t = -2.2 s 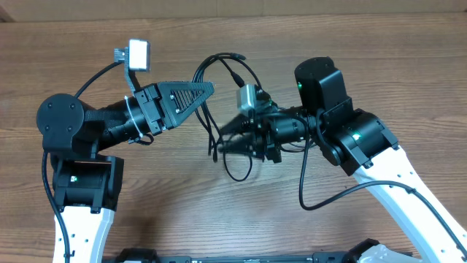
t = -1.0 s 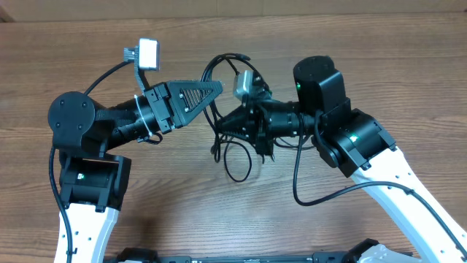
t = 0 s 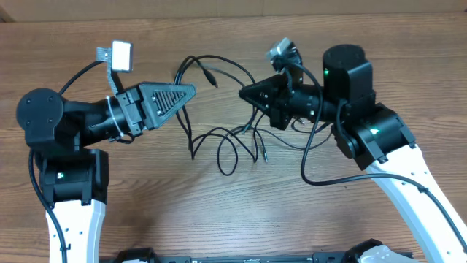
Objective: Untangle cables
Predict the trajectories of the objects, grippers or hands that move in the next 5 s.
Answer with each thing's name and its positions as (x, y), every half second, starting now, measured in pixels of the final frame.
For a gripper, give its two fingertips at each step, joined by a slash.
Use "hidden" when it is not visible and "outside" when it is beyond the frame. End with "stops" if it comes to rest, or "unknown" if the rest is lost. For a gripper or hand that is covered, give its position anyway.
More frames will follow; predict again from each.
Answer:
thin black cable: (255, 117) (274, 102) (352, 91) (412, 119) (415, 170) (409, 184) (404, 178) (400, 177) (391, 179) (385, 180) (383, 178)
black USB cable: (223, 123) (223, 123) (223, 123) (223, 128) (225, 136) (226, 139) (222, 136) (213, 132) (195, 123) (186, 119) (186, 120)
black cable with silver tip: (219, 128) (215, 123) (204, 118) (208, 131) (211, 139) (211, 142) (206, 140) (198, 137) (183, 129) (175, 125) (175, 127)
robot's left gripper: (194, 91)/(194, 91) (182, 96)/(182, 96) (158, 97)/(158, 97) (157, 97)/(157, 97) (157, 97)/(157, 97) (157, 97)/(157, 97) (153, 95)/(153, 95) (140, 89)/(140, 89) (122, 72)/(122, 72) (108, 67)/(108, 67) (112, 72)/(112, 72)
robot's right gripper: (243, 92)/(243, 92) (290, 65)/(290, 65) (410, 46)/(410, 46) outside outside outside outside (442, 123)/(453, 160) (354, 139)/(373, 170) (310, 165)/(333, 194) (313, 175)/(326, 202)

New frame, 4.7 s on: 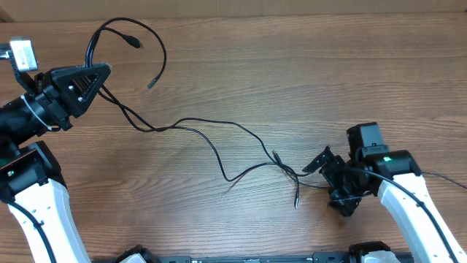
thin black cable: (383, 179) (383, 177) (382, 169) (390, 136) (424, 119) (458, 144) (459, 150) (460, 156) hidden (460, 157) hidden
black USB cable: (186, 119) (186, 121) (184, 120) (178, 115) (179, 116) (194, 115) (200, 116) (205, 117) (203, 117) (195, 116) (189, 109)
black cable with silver tip: (175, 125) (175, 128) (175, 127) (173, 124) (175, 126) (191, 128) (197, 130) (203, 131) (201, 131) (193, 129) (186, 122)
robot's left gripper: (110, 69)/(110, 69) (112, 73)/(112, 73) (112, 73)/(112, 73) (112, 73)/(112, 73) (113, 74)/(113, 74) (151, 80)/(151, 80) (166, 84)/(166, 84) (168, 91)/(168, 91) (159, 86)/(159, 86) (148, 79)/(148, 79) (146, 74)/(146, 74)
robot's right gripper: (306, 173)/(329, 203) (313, 174)/(321, 196) (312, 179)/(312, 179) (308, 95)/(308, 95) (404, 85)/(404, 85) outside outside outside (346, 81)/(351, 47) (278, 121)/(267, 82) (312, 81)/(308, 45)

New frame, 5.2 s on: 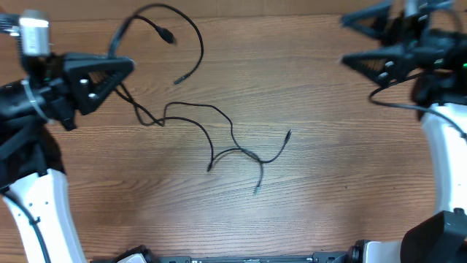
black USB cable: (186, 104) (120, 110) (118, 104) (134, 103) (162, 104) (189, 105) (198, 110) stops
black cable with silver tip: (182, 117) (120, 118) (115, 112) (124, 109) (142, 108) (161, 106) (168, 110) stops
robot's left gripper: (130, 63)/(130, 63) (69, 51)/(69, 51) (31, 27)/(31, 27) (43, 48)/(43, 48) (141, 45)/(143, 46) (175, 84)/(178, 84) (194, 102)/(214, 110) (202, 117)/(219, 124) (151, 107)/(195, 112) (153, 108)/(195, 110) (168, 109)/(208, 112)
robot's right gripper: (348, 51)/(349, 14) outside outside outside (402, 27)/(442, 32) (298, 58)/(324, 47) (288, 75)/(312, 68) (259, 99)/(280, 76) (244, 105)/(262, 85) (224, 109)/(241, 88) (232, 104)/(232, 104)

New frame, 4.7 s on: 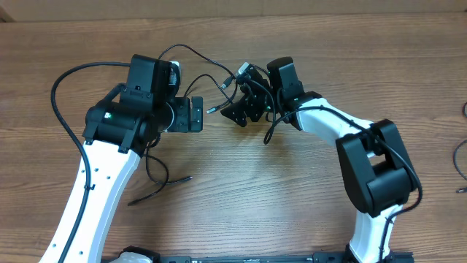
black USB cable: (198, 111) (198, 111) (199, 106) (201, 120) (209, 137) (224, 147) (221, 128) (219, 127) (202, 111) (163, 99) (184, 85)
black cable with silver tip: (168, 113) (168, 113) (168, 113) (168, 113) (171, 115) (177, 119) (190, 118) (192, 119) (190, 117) (187, 131) (187, 131)
robot's left gripper: (159, 109)/(200, 111) (169, 110)/(208, 112) (170, 111)/(209, 113) (177, 105)/(216, 109) (218, 108)/(219, 108) (228, 113)/(229, 113) (223, 71)/(224, 71) (215, 57)/(216, 57) (191, 42)/(192, 42) (119, 37)/(122, 38) (142, 19)/(144, 19)
robot's right gripper: (224, 110)/(241, 90) (230, 104)/(230, 104) (227, 70)/(227, 70) (242, 92)/(242, 92) (241, 111)/(241, 111) (280, 128)/(304, 104) (256, 118)/(294, 85) (219, 121)/(243, 81) (251, 83)/(285, 58) (286, 69)/(319, 52) (274, 115)/(285, 80)

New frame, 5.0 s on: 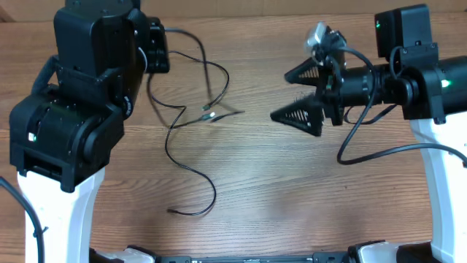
black USB cable: (186, 84) (241, 78) (257, 74) (281, 60) (325, 42) (372, 29) (338, 30) (272, 33) (313, 32) (441, 31) hidden
robot's left gripper: (145, 17)/(147, 17) (223, 14)/(225, 14) outside (235, 22)/(276, 21) (236, 40)/(277, 39) (248, 45)/(291, 48) (249, 44)/(290, 55) (204, 89)/(248, 101) (169, 89)/(216, 99) (183, 86)/(229, 93) (205, 84)/(250, 93)
robot's right gripper: (274, 116)/(283, 80) (266, 103)/(267, 58) (240, 88)/(235, 60) (251, 59)/(251, 59) (348, 20)/(348, 20) (422, 12)/(423, 12) (387, 21)/(387, 21) (305, 11)/(305, 11) outside outside outside

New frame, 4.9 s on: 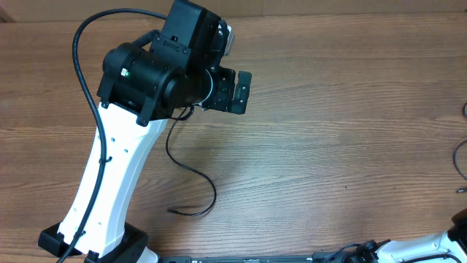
black cable with silver tip: (187, 131) (187, 131) (187, 131) (187, 131) (187, 131) (188, 131) (193, 131) (198, 117) (209, 128) (219, 156) (220, 165)
robot's left gripper: (203, 85)/(248, 94) (193, 79)/(241, 93) (138, 107)/(194, 117) (145, 142)/(192, 146) (158, 123)/(198, 123) (161, 125)/(193, 118) (190, 119)/(190, 119) (178, 64)/(178, 64) (204, 87)/(205, 87) (214, 92)/(218, 98) (191, 89)/(205, 96)
robot's right gripper: outside outside (318, 35)/(345, 17) (276, 61)/(303, 47) (274, 87)/(303, 68) (286, 110)/(316, 78) (293, 126)/(325, 91) (290, 139)/(316, 100) (268, 129)/(269, 78) (260, 110)/(259, 59) (271, 76)/(294, 38)

